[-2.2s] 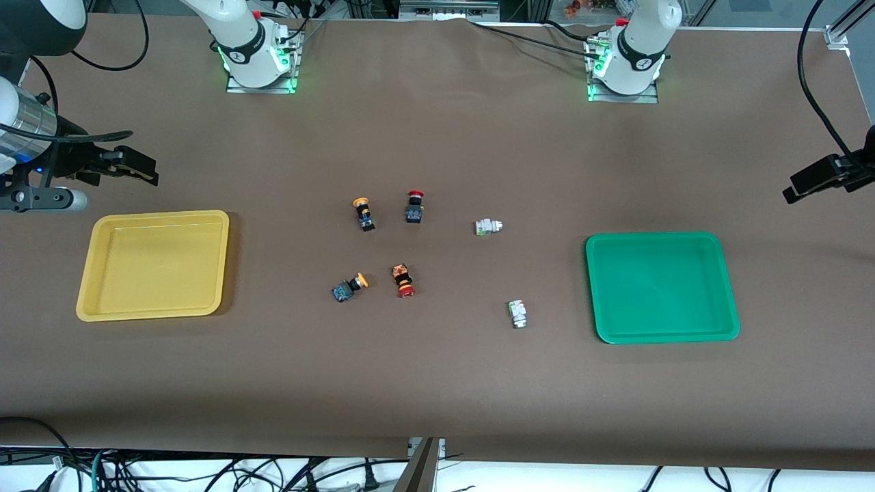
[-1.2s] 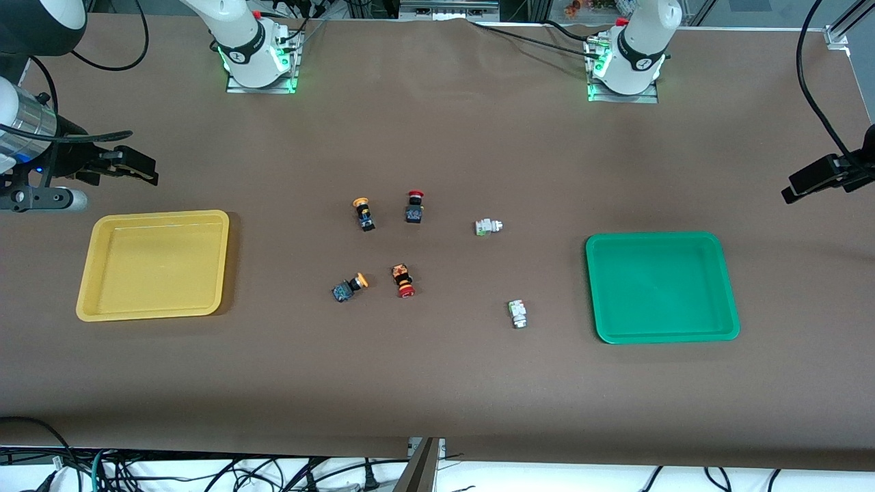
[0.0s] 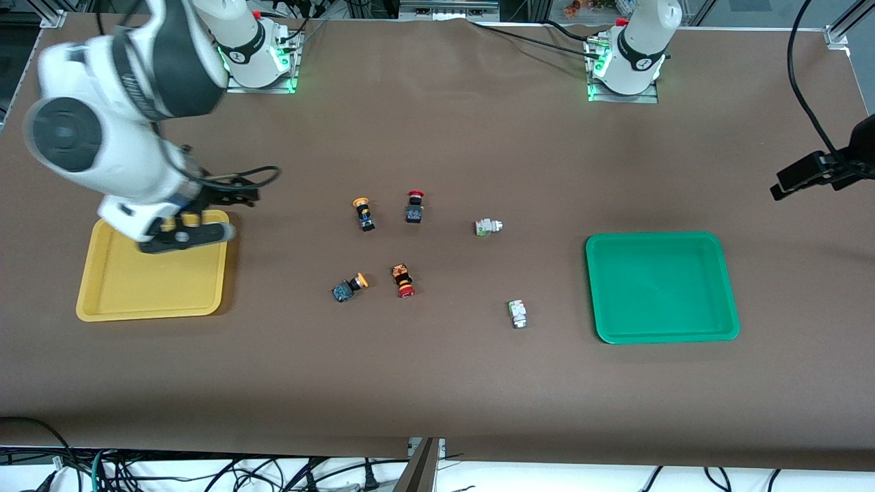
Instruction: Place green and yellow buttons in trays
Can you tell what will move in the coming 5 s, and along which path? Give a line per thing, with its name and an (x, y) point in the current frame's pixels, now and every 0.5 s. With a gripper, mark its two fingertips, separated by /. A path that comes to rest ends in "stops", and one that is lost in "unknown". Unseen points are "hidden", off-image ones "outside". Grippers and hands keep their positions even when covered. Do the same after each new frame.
yellow-capped button: (364, 213) (364, 213) (364, 213) (364, 213) (364, 213) (343, 224) (322, 234) (285, 242) (224, 247) (162, 252) (143, 256)
white-bodied green button: (488, 227) (488, 227) (488, 227) (488, 227) (488, 227) hidden hidden hidden hidden hidden (636, 273)
robot's left gripper: (775, 194)/(830, 184) (761, 186)/(815, 178) (682, 189)/(728, 181) (551, 227)/(594, 216) (482, 239)/(520, 233) (467, 219)/(501, 230) (469, 216)/(500, 234) (475, 219)/(504, 239) (482, 226)/(498, 237) (502, 245)/(513, 252) (602, 264)/(614, 271)
robot's right gripper: (201, 211)/(249, 203) (282, 224)/(326, 214) (316, 227)/(355, 217) (333, 226)/(369, 217) (341, 227)/(375, 218) (357, 224)/(372, 220) (347, 233)/(359, 230) (266, 258)/(280, 258) (189, 263)/(203, 264) (147, 260)/(160, 260) (136, 262)/(149, 262)

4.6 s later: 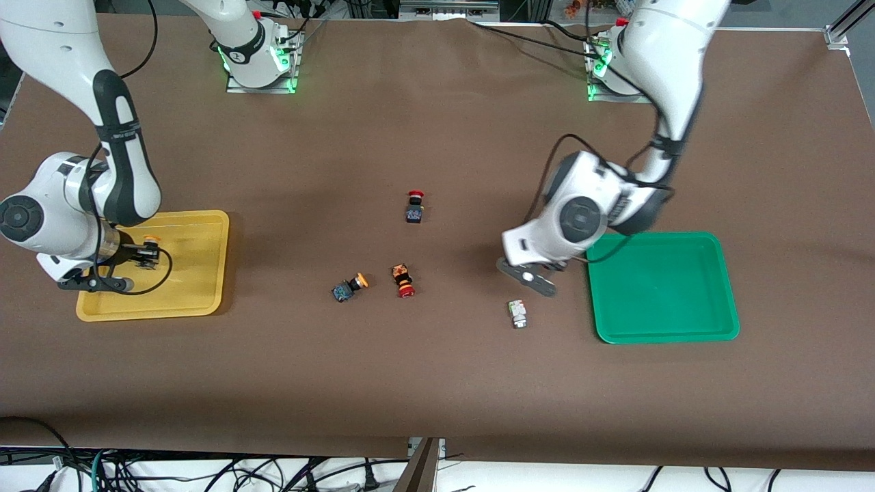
yellow-capped button: (350, 287) (350, 287) (350, 287) (350, 287) (350, 287) (350, 287) (350, 287) (347, 287) (302, 283) (258, 279) (211, 268)
white-bodied green button: (517, 313) (517, 313) (517, 313) (517, 313) hidden (517, 313) (535, 316) (566, 319) (620, 308) (674, 296) (675, 295)
robot's left gripper: (523, 253)/(534, 260) (617, 266)/(629, 273) (623, 263)/(651, 278) (562, 264)/(598, 276) (492, 293)/(527, 289) (495, 304)/(525, 299) (509, 307)/(521, 306) (553, 307)/(565, 308) (651, 296)/(663, 299) (676, 282)/(696, 289) (679, 267)/(717, 284)
robot's right gripper: (140, 259)/(153, 260) (135, 264)/(147, 263) (127, 272)/(158, 270) (194, 286)/(230, 289) (259, 290)/(293, 301) (310, 289)/(340, 307) (329, 286)/(356, 306) (336, 291)/(353, 303) (323, 291)/(337, 298) (246, 292)/(263, 293) (191, 281)/(208, 280)

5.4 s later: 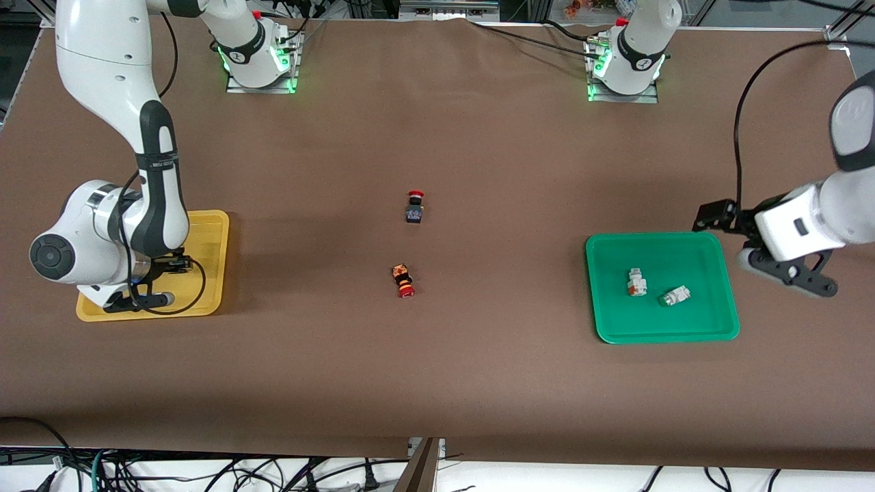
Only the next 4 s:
robot's left gripper: (697, 227)/(743, 246) (714, 171)/(766, 190) (708, 158)/(763, 170) (739, 178)/(792, 182) (748, 175)/(802, 174) stops
robot's right gripper: (171, 268)/(187, 266) (175, 262)/(191, 261) (159, 270)/(194, 266) (159, 280)/(196, 275) (169, 277)/(208, 275) (150, 218)/(196, 210) (85, 172)/(141, 166) (61, 130)/(119, 126) (76, 138)/(133, 132)

